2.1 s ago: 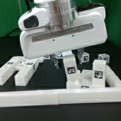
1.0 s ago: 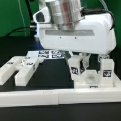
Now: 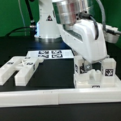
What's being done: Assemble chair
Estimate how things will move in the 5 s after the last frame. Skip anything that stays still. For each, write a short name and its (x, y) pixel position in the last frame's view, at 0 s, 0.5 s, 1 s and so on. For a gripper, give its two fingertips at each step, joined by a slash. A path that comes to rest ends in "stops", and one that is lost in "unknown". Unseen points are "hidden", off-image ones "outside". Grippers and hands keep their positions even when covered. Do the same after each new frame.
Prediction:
gripper: (82, 64)/(86, 68) (75, 63)/(92, 69) (72, 65)/(96, 67) (69, 64)/(95, 60) (71, 66)/(95, 61) (75, 66)/(90, 63) (76, 65)/(87, 64) (75, 65)/(86, 65) (76, 64)/(84, 66) (74, 63)/(86, 67) (71, 63)/(93, 66)

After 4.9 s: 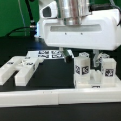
gripper: (71, 63)/(92, 66) (69, 66)/(94, 64) (67, 68)/(92, 64) (73, 67)/(86, 65) (74, 67)/(86, 65) (74, 67)/(85, 67) (76, 66)/(84, 68) (75, 65)/(85, 69) (70, 66)/(93, 67) (68, 68)/(94, 66) (69, 70)/(92, 65)

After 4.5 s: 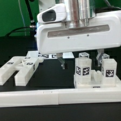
white chair leg: (83, 71) (82, 71) (81, 71) (81, 71) (81, 71) (82, 72) (83, 72) stops
gripper: (68, 68)/(94, 66) (69, 70)/(92, 65) (75, 69)/(85, 66) (74, 69)/(85, 67) (76, 68)/(87, 68) (79, 67)/(88, 69) (74, 66)/(95, 69) (72, 67)/(97, 67) (71, 69)/(96, 65) (73, 69)/(94, 64) (79, 68)/(88, 65)

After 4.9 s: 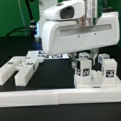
gripper: (79, 68)/(88, 65) (76, 68)/(87, 66) (77, 67)/(88, 68) (78, 67)/(87, 69) (73, 66)/(94, 69) (70, 68)/(96, 68) (70, 69)/(94, 66) (73, 70)/(92, 65) (77, 69)/(88, 66) (77, 69)/(88, 67) (77, 68)/(89, 68)

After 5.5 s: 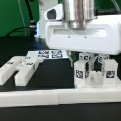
gripper: (78, 67)/(88, 69) (78, 67)/(88, 69) (72, 67)/(97, 69) (70, 69)/(96, 67) (70, 70)/(92, 66) (75, 70)/(87, 67) (76, 69)/(86, 68) (77, 69)/(89, 68) (78, 68)/(88, 69) (80, 67)/(88, 70) (75, 66)/(94, 71)

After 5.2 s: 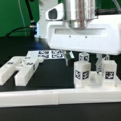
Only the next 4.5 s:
white chair leg: (82, 74) (82, 74) (82, 74) (82, 74) (82, 74) (82, 74) (80, 74) (76, 72) (76, 72) (77, 72)
white chair seat: (95, 83) (95, 83) (95, 83) (95, 83) (95, 83) (94, 83) (94, 83) (89, 81) (90, 82) (90, 82)
gripper: (73, 67)/(95, 70) (70, 69)/(96, 69) (70, 71)/(95, 69) (70, 71)/(92, 67) (75, 71)/(88, 68) (76, 70)/(87, 69) (75, 69)/(87, 70) (71, 67)/(83, 69) (67, 60)/(92, 63) (67, 59)/(91, 60)

